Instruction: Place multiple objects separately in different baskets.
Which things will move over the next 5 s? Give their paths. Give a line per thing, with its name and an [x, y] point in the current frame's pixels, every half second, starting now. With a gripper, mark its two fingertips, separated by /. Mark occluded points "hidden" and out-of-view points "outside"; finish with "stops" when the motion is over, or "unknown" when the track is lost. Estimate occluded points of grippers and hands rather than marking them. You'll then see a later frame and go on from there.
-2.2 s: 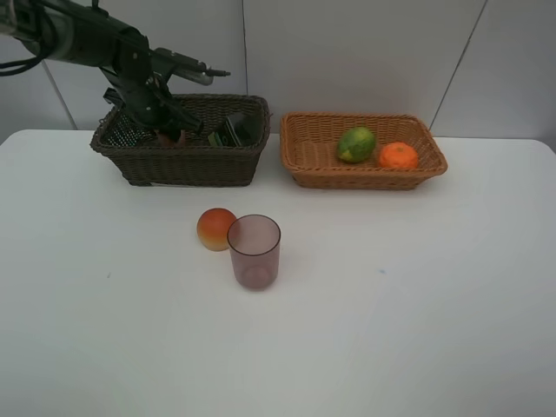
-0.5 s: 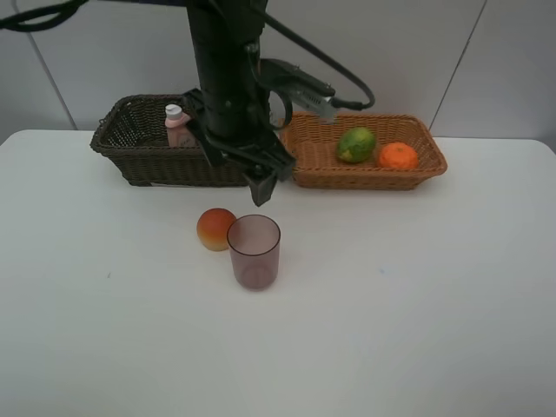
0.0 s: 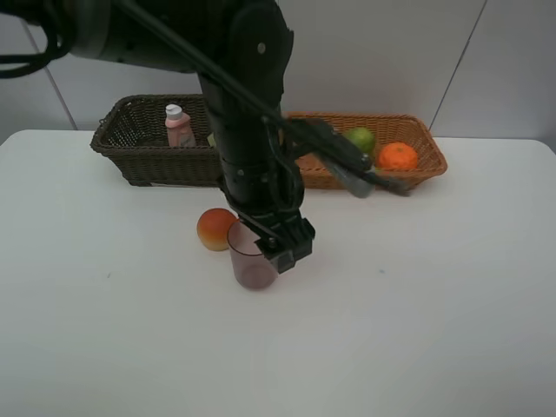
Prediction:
translucent purple cup: [255, 251] [255, 251] [255, 251] [253, 251] [252, 241] [253, 225] [234, 194] [174, 130] [134, 94] [136, 117] [138, 133]
black robot gripper: [242, 236]/[283, 271] [241, 252]/[281, 290] [240, 267]/[275, 306] [241, 277]/[277, 313] [248, 270]/[287, 299] [255, 253]/[298, 275] [239, 217]/[282, 234] [172, 145]/[209, 158] [127, 103]/[159, 112] [127, 124]/[160, 131] [127, 135]/[164, 141]

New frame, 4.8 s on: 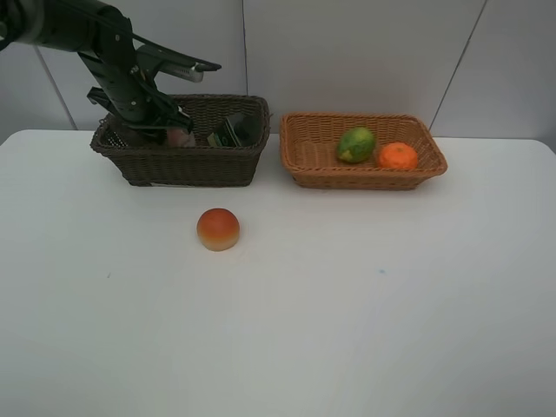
red-orange peach: [218, 229] [218, 229] [218, 229] [218, 229] [218, 229] [218, 229] [218, 229] [218, 229] [218, 229] [224, 220] [269, 153]
black robot gripper: [128, 139]/[161, 143] [125, 126]/[170, 136] [134, 125]/[188, 141] [179, 166]/[234, 185] [183, 209]/[238, 222] [187, 219]/[239, 234] [192, 225]/[240, 242] [195, 232]/[237, 247] [196, 233]/[236, 247] [202, 223]/[242, 237] [246, 156]/[290, 169]

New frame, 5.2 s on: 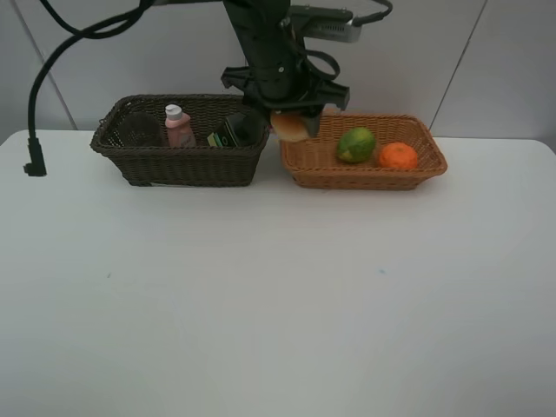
red-orange peach: [291, 122] hidden hidden hidden hidden [318, 154] stops
black robot gripper: [267, 124]/[314, 136] [293, 124]/[333, 133] [306, 151]/[343, 156] [299, 141]/[341, 147] [293, 131]/[339, 138] [271, 114]/[322, 122] [139, 86]/[201, 92] [4, 81]/[83, 86] outside outside outside

